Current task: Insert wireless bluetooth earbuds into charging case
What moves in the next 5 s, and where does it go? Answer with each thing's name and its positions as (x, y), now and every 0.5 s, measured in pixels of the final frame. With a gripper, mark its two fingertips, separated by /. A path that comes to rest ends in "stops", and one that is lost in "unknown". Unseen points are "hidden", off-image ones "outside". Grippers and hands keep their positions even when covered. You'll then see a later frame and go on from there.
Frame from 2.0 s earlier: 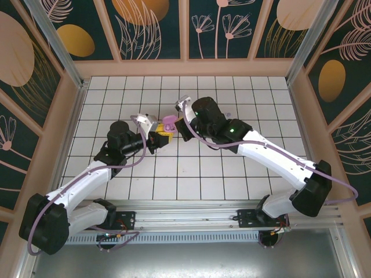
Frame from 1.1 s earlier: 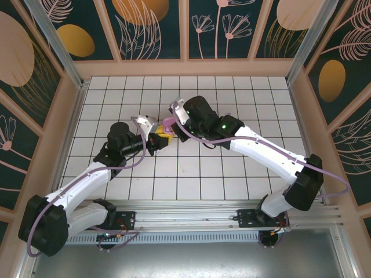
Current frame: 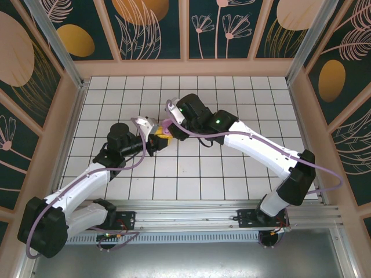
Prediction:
pink earbud charging case: (169, 127) (168, 126) (168, 126) (168, 125) (170, 124) (170, 123) (170, 122) (170, 121) (169, 121) (170, 116) (171, 110)
robot's left gripper: (168, 131)/(171, 135) (167, 131)/(170, 135) (167, 130)/(170, 134) (167, 130)/(170, 134) (168, 130)/(171, 133) (170, 126)/(173, 130) (169, 125)/(172, 129) (168, 123)/(171, 127) (168, 122)/(171, 126) (168, 121)/(171, 125) (148, 114)/(162, 122)
robot's right gripper: (170, 127)/(174, 123) (169, 127)/(173, 123) (168, 126)/(174, 122) (170, 124)/(175, 121) (180, 108)/(185, 106) (178, 97)/(183, 96) (174, 107)/(177, 106) (179, 116)/(184, 114) (173, 117)/(178, 117) (171, 118)/(173, 119) (175, 107)/(177, 108)

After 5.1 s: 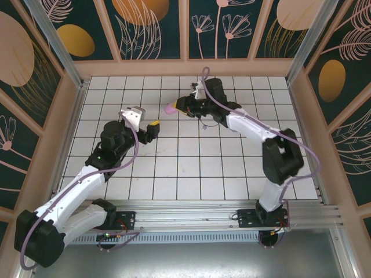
pink earbud charging case: (171, 108) (152, 104) (151, 111) stops
robot's left gripper: (142, 114)/(157, 120) (127, 121)/(143, 122) (136, 131)/(149, 130) (136, 131)/(148, 130) (140, 134)/(152, 133) (162, 127)/(172, 128) (176, 127)/(186, 128) (174, 129)/(184, 129) (175, 131)/(185, 131) (191, 118)/(201, 121) (189, 126)/(199, 129)
robot's right gripper: (174, 105)/(176, 107) (153, 100)/(156, 102) (152, 107)/(154, 109) (151, 104)/(158, 108) (166, 92)/(175, 95) (229, 119)/(238, 122) (236, 124)/(246, 128) (231, 122)/(240, 126) (219, 123)/(227, 127) (228, 109)/(239, 111) (223, 121)/(237, 116)

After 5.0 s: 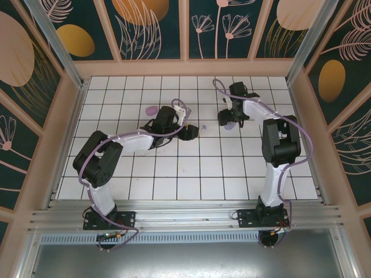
lavender earbud charging case: (230, 125) (230, 125) (228, 126) (214, 122) (197, 118) (190, 119) (189, 119) (188, 119) (187, 116) (185, 111) (184, 107)
robot's left gripper: (189, 126)/(199, 129) (187, 126)/(197, 130) (187, 127)/(196, 130) (180, 118)/(189, 128) (179, 119)/(188, 133) (185, 115)/(193, 129) (186, 110)/(194, 122) (189, 114)/(194, 121) (190, 112)/(194, 119) (186, 104)/(190, 111) (187, 102)/(190, 109)
robot's right gripper: (223, 121)/(237, 116) (222, 126)/(236, 122) (223, 125)/(232, 122) (207, 120)/(216, 118) (190, 115)/(198, 114) (182, 115)/(190, 113) (181, 116)/(189, 115) (182, 117)/(190, 117) (197, 103)/(204, 106) (198, 103)/(203, 108) (187, 104)/(190, 109)

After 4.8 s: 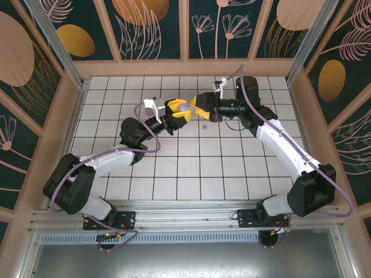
lavender earbud charging case: (184, 107) (184, 107) (184, 108) (190, 113) (189, 111) (188, 111) (188, 111) (188, 112) (185, 115) (184, 123) (184, 124)
robot's left gripper: (187, 103)/(190, 110) (186, 101)/(190, 108) (184, 101)/(192, 112) (177, 107)/(184, 117) (182, 110)/(188, 120) (187, 110)/(190, 116) (187, 110)/(191, 116) (187, 111)/(190, 116) (183, 115)/(185, 121) (182, 123)/(183, 128) (183, 124)/(183, 130)
robot's right gripper: (190, 104)/(194, 109) (184, 103)/(185, 108) (186, 104)/(187, 106) (192, 108)/(193, 111) (191, 106)/(192, 109) (190, 107)/(191, 110) (190, 107)/(191, 110) (191, 105)/(193, 111) (201, 105)/(208, 99) (186, 128)/(191, 115) (185, 129)/(189, 118)

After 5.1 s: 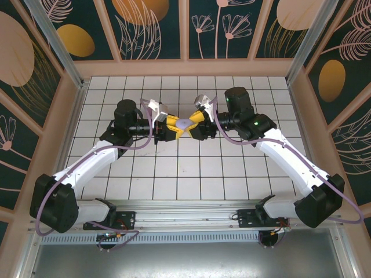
robot's right gripper: (186, 129)/(189, 119) (185, 122)/(187, 116) (188, 109)/(192, 105) (195, 104)/(200, 101) (184, 128)/(189, 118) (182, 127)/(188, 116) (181, 115)/(189, 106) (182, 118)/(188, 108) (183, 126)/(190, 115) (183, 131)/(188, 119) (183, 127)/(189, 116)

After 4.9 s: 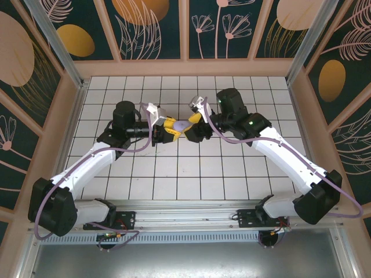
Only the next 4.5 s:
robot's right gripper: (183, 130)/(189, 118) (183, 117)/(192, 106) (181, 118)/(189, 108) (183, 121)/(191, 110) (183, 123)/(191, 112) (183, 123)/(191, 112) (185, 118)/(194, 108) (182, 117)/(190, 111) (190, 118)/(197, 113) (207, 117)/(215, 117)

